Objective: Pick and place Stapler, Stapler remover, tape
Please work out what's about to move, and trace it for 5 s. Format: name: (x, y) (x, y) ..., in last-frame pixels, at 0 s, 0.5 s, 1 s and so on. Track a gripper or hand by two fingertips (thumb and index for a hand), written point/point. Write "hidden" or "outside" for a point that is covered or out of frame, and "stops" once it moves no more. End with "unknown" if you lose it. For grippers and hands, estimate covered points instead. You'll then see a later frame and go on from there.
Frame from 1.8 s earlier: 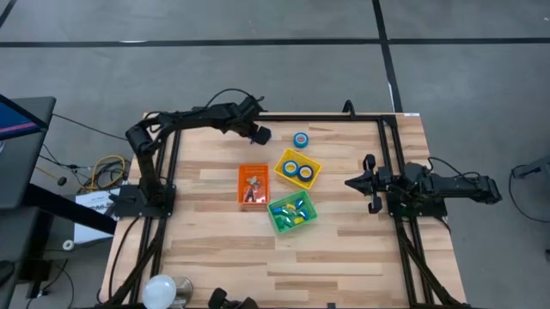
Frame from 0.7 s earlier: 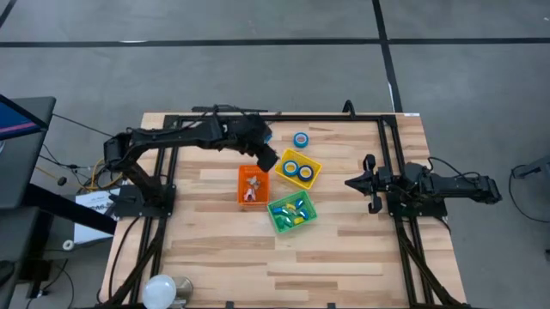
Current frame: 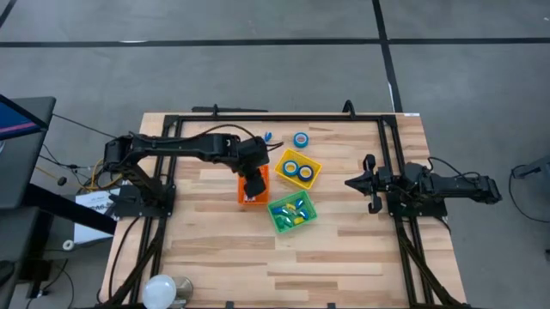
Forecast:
robot's left gripper: (261, 178)/(261, 178) (257, 178)/(257, 178) (256, 177)/(257, 181) (255, 169)/(258, 178) (254, 149)/(262, 159) (261, 132)/(273, 142) (268, 123)/(280, 133) (262, 127)/(275, 135) (260, 121)/(273, 127) stops

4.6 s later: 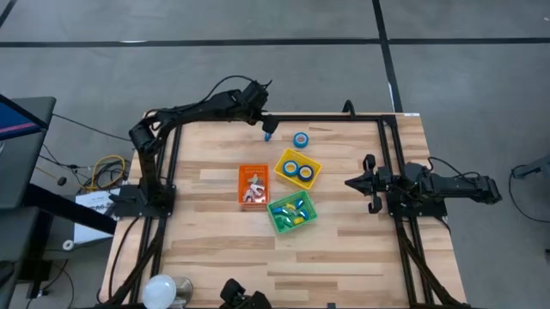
human hand: outside outside outside outside (246, 293)/(226, 297) (248, 290)/(228, 294) (252, 287)/(232, 289) stops
robot's left gripper: (259, 117)/(273, 124) (258, 124)/(271, 131) (264, 130)/(277, 137) (262, 130)/(276, 137) (259, 131)/(269, 139) (256, 131)/(268, 137) (259, 131)/(271, 137) (260, 133)/(269, 138) (260, 133)/(267, 136) stops

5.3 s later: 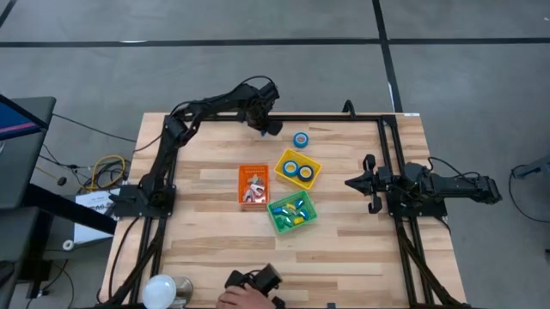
small blue stapler: (263, 130) hidden hidden hidden hidden hidden hidden hidden hidden (282, 215) (282, 215)
human hand: (247, 285)/(227, 288) (230, 290)/(215, 303) outside outside outside outside outside outside outside outside outside
robot's left gripper: (262, 132)/(265, 133) (263, 124)/(266, 125) (270, 133)/(272, 135) (280, 162)/(281, 164) (283, 191)/(284, 194) (289, 199)/(290, 202) (283, 211)/(284, 214) (282, 213)/(285, 219) (283, 209)/(286, 217) (271, 204)/(271, 205) (248, 207)/(248, 207)

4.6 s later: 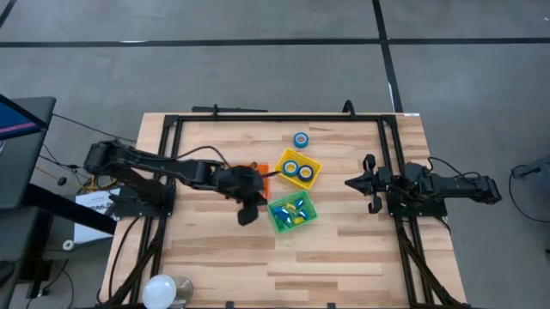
robot's left gripper: (267, 204)/(267, 204) (243, 209)/(243, 209) (233, 211)/(233, 211) (228, 211)/(228, 211) (225, 208)/(225, 208) (221, 206)/(221, 206) (219, 200)/(219, 200) (216, 190)/(216, 190) (215, 193)/(215, 193) (216, 194)/(216, 194) (219, 195)/(219, 195)

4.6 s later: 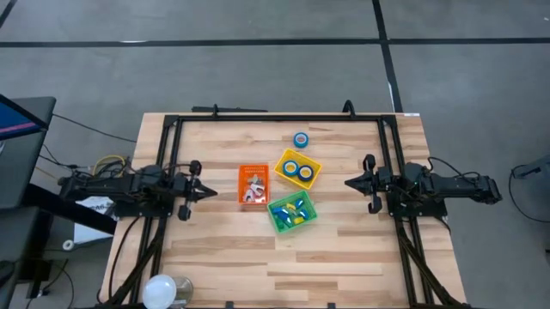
robot's right gripper: (345, 182)/(345, 182) (345, 182)/(345, 182) (345, 182)/(345, 182) (345, 182)/(345, 182) (345, 182)/(345, 182) (345, 182)/(345, 182) (345, 182)/(345, 182) (345, 182)/(345, 182) (345, 182)/(345, 182) (346, 181)/(346, 181) (349, 162)/(349, 162)

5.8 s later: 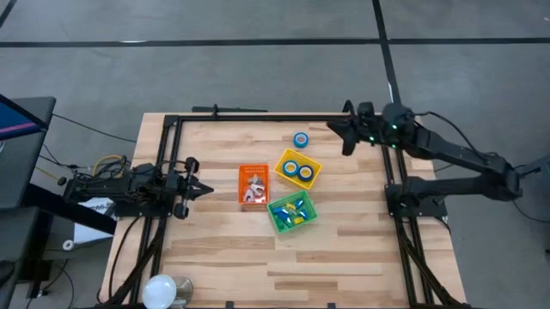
robot's right gripper: (327, 123)/(328, 123) (314, 125)/(317, 122) (306, 130)/(315, 123) (302, 125)/(311, 117) (302, 118)/(312, 109) (304, 119)/(314, 110) (302, 124)/(312, 115) (302, 124)/(313, 115) (302, 128)/(312, 120) (300, 136)/(309, 127) (302, 141)/(310, 133)

